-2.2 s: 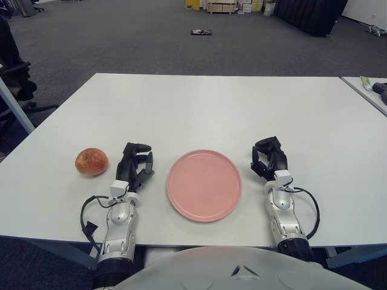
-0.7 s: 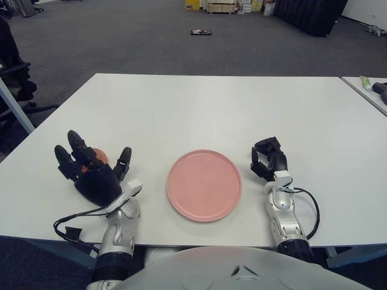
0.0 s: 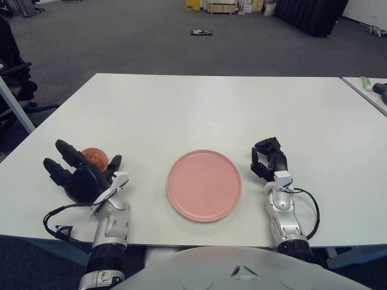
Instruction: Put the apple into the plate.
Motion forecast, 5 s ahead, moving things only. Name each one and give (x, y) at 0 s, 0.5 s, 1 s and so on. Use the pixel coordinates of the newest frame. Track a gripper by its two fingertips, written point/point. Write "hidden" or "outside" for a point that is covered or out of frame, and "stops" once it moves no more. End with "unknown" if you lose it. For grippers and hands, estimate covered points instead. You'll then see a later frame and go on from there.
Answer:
red apple: (92, 162) (92, 162) (91, 161) (91, 160) (92, 159) (94, 158) (95, 158) (94, 158) (93, 159) (97, 160) (100, 161)
left gripper: (119, 156)/(58, 141) (116, 150)/(55, 140) (113, 143)/(51, 136) (112, 143)/(59, 135) (113, 146)/(73, 136) (114, 149)/(87, 138) (114, 151)/(94, 139) (114, 153)/(96, 140) (111, 153)/(93, 140) (113, 154)/(98, 141) (116, 155)/(103, 142)
right gripper: (253, 148)/(255, 146) (255, 148)/(256, 146) (255, 148)/(256, 146) (255, 148)/(257, 146) (256, 149)/(258, 147) (257, 150)/(259, 147) (258, 150)/(260, 147) (258, 150)/(260, 147) stops

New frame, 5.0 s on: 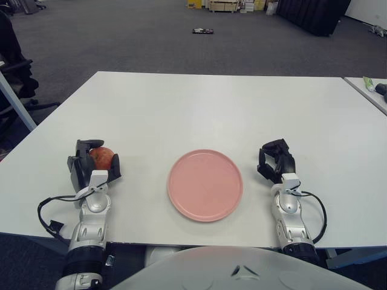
red apple: (100, 161) (113, 166) (127, 176) (141, 178) (153, 176) (153, 178) (153, 181) (154, 183) (154, 181) (155, 179) (156, 178)
left gripper: (116, 155)/(103, 142) (131, 143)/(126, 134) (153, 139)/(152, 130) (156, 139)/(155, 128) (146, 142)/(141, 126) (150, 154)/(142, 127) (154, 167)/(143, 128) (157, 179)/(145, 129) (147, 186)/(142, 134) (136, 193)/(139, 140) (139, 195)/(144, 148)

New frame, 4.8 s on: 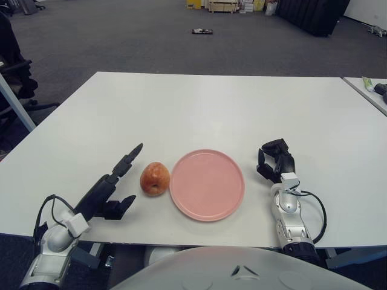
red apple: (155, 179) (156, 177) (156, 174) (158, 169) (159, 166) (160, 164) (162, 162) (165, 162) (167, 160) (168, 157) (171, 153)
left gripper: (135, 196)/(142, 144) (147, 189)/(145, 146) (156, 181)/(146, 140) (159, 180)/(150, 137) (160, 182)/(153, 137) (161, 184)/(157, 138) (161, 185)/(161, 138) (162, 183)/(166, 138) (165, 179)/(168, 135) (170, 172)/(169, 131) (173, 168)/(171, 126)

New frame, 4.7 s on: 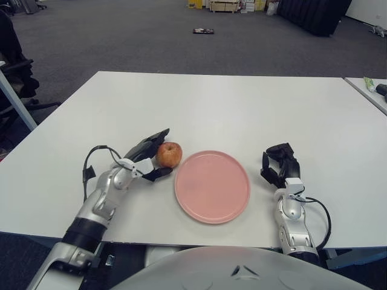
red apple: (169, 155) (172, 151) (176, 149) (178, 148) (178, 148) (180, 149) (184, 149) (183, 149) (181, 150) (178, 151) (177, 152)
left gripper: (172, 170)/(169, 129) (173, 167)/(172, 125) (175, 164)/(176, 124) (175, 162)/(176, 128) (174, 160)/(174, 134) (173, 158)/(172, 140) (173, 156)/(171, 149) (172, 153)/(169, 146) (168, 142)/(168, 118) (170, 139)/(174, 100) (175, 143)/(184, 95)

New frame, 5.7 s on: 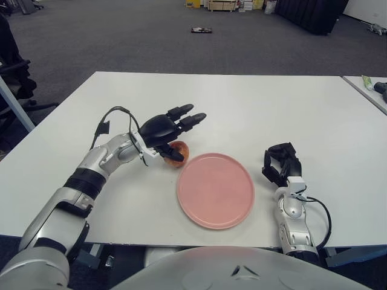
red apple: (176, 154) (176, 151) (175, 149) (175, 146) (174, 145) (173, 144) (172, 142) (171, 141) (171, 141) (170, 139) (169, 138)
left gripper: (183, 159)/(205, 115) (180, 161)/(203, 118) (177, 162)/(201, 122) (175, 164)/(199, 126) (174, 162)/(196, 127) (172, 159)/(189, 131) (168, 155)/(184, 133) (166, 153)/(185, 133) (166, 152)/(185, 132) (165, 152)/(184, 131) (164, 151)/(183, 129)

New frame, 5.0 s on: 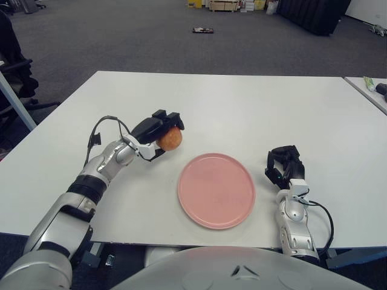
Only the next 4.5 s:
red apple: (169, 138) (179, 131) (198, 151) (207, 173) (214, 190) (213, 187) (214, 191) (217, 194) (226, 195) (236, 199)
left gripper: (164, 151)/(183, 129) (174, 146)/(194, 120) (187, 166)/(218, 138) (196, 182)/(228, 167) (202, 194)/(236, 190) (201, 191)/(234, 188) (200, 199)/(243, 183) (201, 201)/(249, 173) (202, 178)/(238, 139) (189, 146)/(212, 105)

